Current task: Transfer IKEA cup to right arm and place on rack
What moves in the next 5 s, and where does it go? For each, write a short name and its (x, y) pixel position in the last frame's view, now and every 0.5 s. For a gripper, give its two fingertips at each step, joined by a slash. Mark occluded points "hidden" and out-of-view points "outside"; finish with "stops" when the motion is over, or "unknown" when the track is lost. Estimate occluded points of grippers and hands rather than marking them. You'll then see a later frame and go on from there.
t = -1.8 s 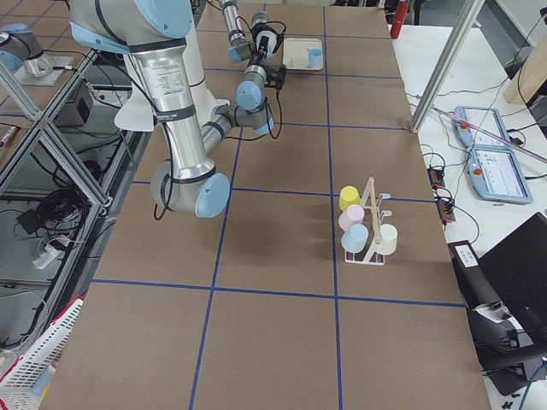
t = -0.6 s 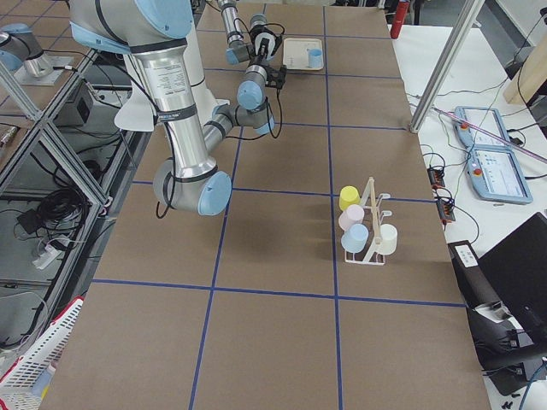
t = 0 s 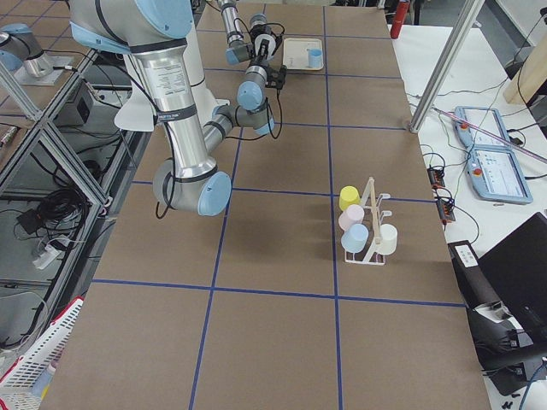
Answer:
grey cup: (265, 45) (268, 46) (277, 52) (301, 67) (325, 85) (350, 105) (371, 127) (391, 149) (402, 169) (401, 185) (400, 199)
robot's left gripper: (256, 57)/(263, 46) (255, 60)/(265, 41) (259, 58)/(269, 39) (270, 63)/(276, 43) (297, 60)/(299, 44) (318, 53)/(319, 46) (331, 38)/(332, 36) (339, 18)/(339, 20) (338, 8)/(338, 11) stops
robot's right gripper: (267, 42)/(264, 57) (268, 41)/(265, 57) (279, 46)/(277, 61) (300, 58)/(299, 75) (325, 77)/(324, 95) (352, 95)/(351, 113) (374, 110)/(375, 126) (390, 126)/(393, 141) (409, 159)/(413, 175) (409, 182)/(413, 199) (404, 187)/(408, 203)

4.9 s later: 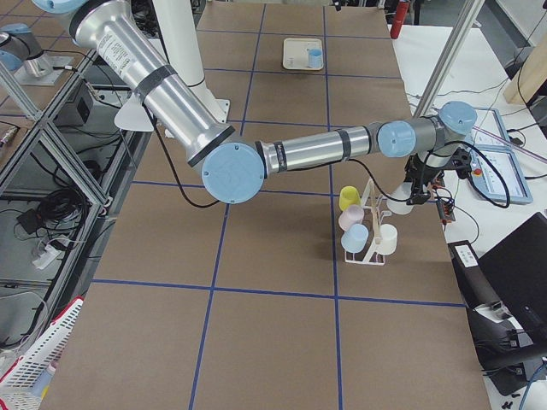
grey cup: (401, 199) (396, 202) (392, 205) (388, 208) (386, 210) (385, 211) (385, 212) (385, 216) stops
robot's left gripper: (338, 7)/(337, 10) (338, 7)/(338, 11) (338, 7)/(337, 11) (338, 7)/(337, 11) (338, 7)/(337, 11) (338, 8)/(337, 11) (337, 7)/(337, 11) (337, 8)/(337, 11) (337, 8)/(337, 12) (336, 9)/(334, 14) (328, 12)/(327, 20)
robot's right gripper: (405, 186)/(409, 203) (400, 190)/(403, 206) (397, 192)/(401, 209) (392, 197)/(395, 214) (388, 202)/(391, 218) (387, 204)/(390, 221) (387, 204)/(390, 220) (388, 199)/(392, 222) (392, 196)/(396, 219) (405, 171)/(409, 196) (400, 133)/(403, 157)

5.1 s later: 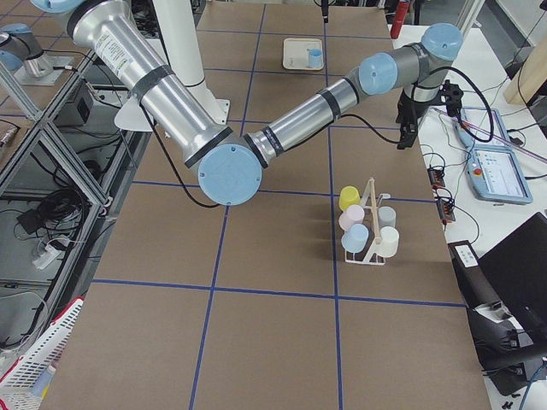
robot's left gripper: (326, 13)/(326, 21) (319, 31)/(320, 39) (317, 39)/(318, 47) (315, 43)/(315, 51) (314, 45)/(315, 53) (313, 50)/(313, 56) (311, 52)/(311, 53) (322, 34)/(322, 34) (338, 22)/(339, 22) (346, 34)/(347, 34) (343, 47)/(343, 47)
robot's right gripper: (399, 128)/(401, 152) (373, 101)/(371, 124) (362, 93)/(359, 115) (360, 94)/(357, 116) (359, 95)/(357, 117) (358, 95)/(356, 117) (358, 94)/(356, 116) (358, 93)/(356, 115) (357, 92)/(356, 113) (350, 93)/(350, 114) (341, 106)/(339, 127)

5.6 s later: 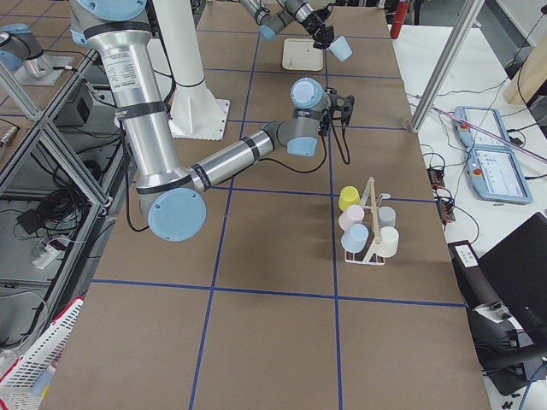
light blue cup: (340, 49) (321, 45) (303, 42) (287, 39) (283, 38) (280, 36) (278, 38) (276, 42) stops
robot's left gripper: (334, 52)/(335, 52) (321, 49)/(321, 48) (299, 46)/(299, 46) (282, 47)/(282, 47) (277, 45)/(277, 44) (277, 47)/(277, 46) (274, 49)/(275, 48) (273, 52)/(273, 51) stops
robot's right gripper: (334, 104)/(329, 128) (326, 97)/(319, 121) (307, 77)/(302, 101) (285, 61)/(282, 84) (278, 54)/(275, 75) (280, 45)/(278, 67) stops

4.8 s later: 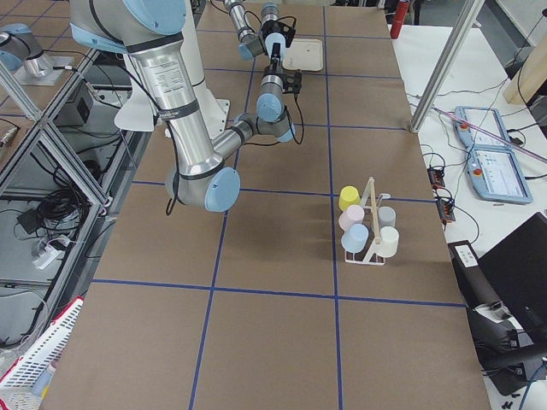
light blue cup: (275, 44) (275, 45) (275, 46) (275, 47) (275, 47) (275, 47) (275, 47) (278, 50) (281, 54) (284, 57) (301, 66)
robot's left gripper: (272, 55)/(272, 54) (272, 57)/(273, 56) (273, 57)/(273, 57) (272, 57)/(273, 57) (272, 57)/(273, 57) (272, 57)/(272, 57) (272, 58)/(273, 56) (270, 63)/(274, 47) (270, 64)/(275, 44) (270, 64)/(276, 44) (278, 66)/(281, 47)
robot's right gripper: (278, 44)/(276, 65) (276, 44)/(275, 65) (276, 43)/(275, 64) (278, 43)/(276, 64) (278, 43)/(277, 64) (278, 44)/(277, 63) (279, 44)/(278, 59) (280, 44)/(278, 59) (282, 46)/(280, 61) (287, 54)/(286, 69) (298, 66)/(298, 82)

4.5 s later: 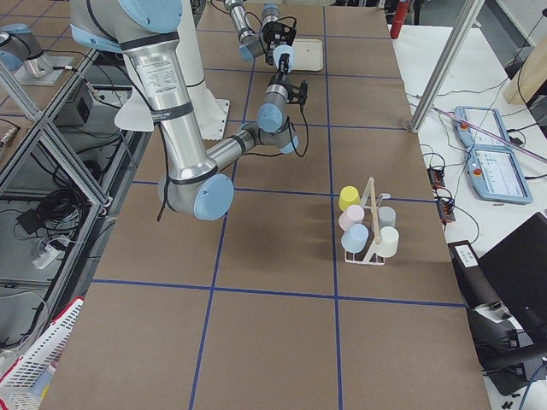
light blue cup: (284, 57) (301, 66) (318, 75) (338, 85) (354, 96) (365, 107) (363, 123) (362, 138) (355, 150) (360, 156) (379, 159)
robot's left gripper: (270, 64)/(276, 45) (278, 66)/(281, 47) (301, 63)/(299, 48) (320, 54)/(318, 47) (339, 41)/(338, 40) (341, 29)/(340, 34) (341, 23)/(339, 30) (339, 23)/(338, 30) (337, 20)/(335, 29) (337, 14)/(334, 25) (336, 11)/(332, 22)
robot's right gripper: (287, 54)/(286, 69) (298, 66)/(298, 82) (315, 70)/(316, 87) (335, 77)/(336, 95) (354, 89)/(355, 109) (365, 93)/(366, 113) (374, 110)/(376, 130) (366, 129)/(370, 147) (354, 134)/(358, 152) (355, 144)/(359, 160) (380, 142)/(385, 158)

